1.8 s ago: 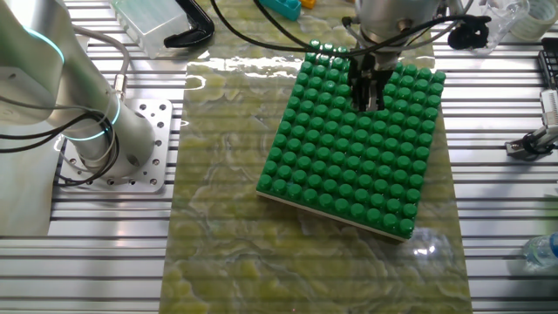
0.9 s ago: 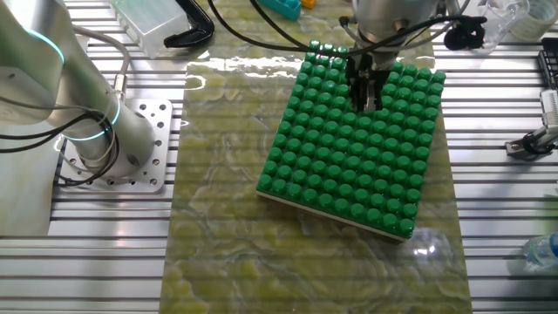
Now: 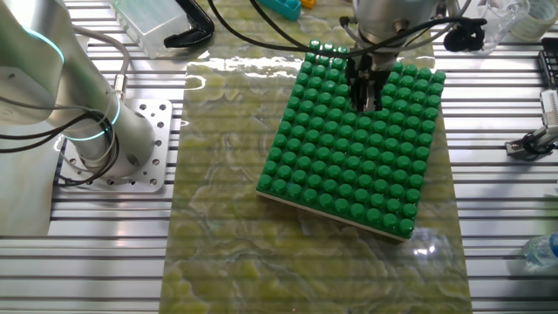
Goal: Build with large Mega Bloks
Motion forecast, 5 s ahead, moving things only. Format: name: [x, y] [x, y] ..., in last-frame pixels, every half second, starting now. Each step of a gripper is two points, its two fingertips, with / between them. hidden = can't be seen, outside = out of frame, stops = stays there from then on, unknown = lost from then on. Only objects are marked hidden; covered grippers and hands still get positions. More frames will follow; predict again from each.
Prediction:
small green block: [361, 110] [361, 99] [360, 85] [369, 64] [384, 35] [398, 21] [400, 27] [398, 28] stops
gripper: [354, 107]/[354, 107] [355, 101]/[355, 101] [357, 82]/[357, 82] [371, 58]/[371, 58] [383, 37]/[383, 37] [398, 31]/[398, 31] stops

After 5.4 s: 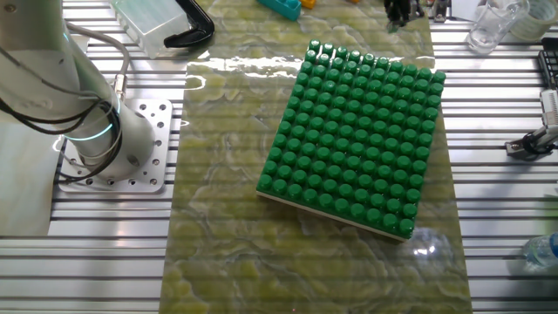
gripper: [388, 28]/[388, 28] [390, 11]/[390, 11] outside/[404, 4] outside/[400, 5] [399, 2]/[399, 2] [400, 2]/[400, 2] [400, 1]/[400, 1] [398, 2]/[398, 2] outside/[390, 4] outside outside

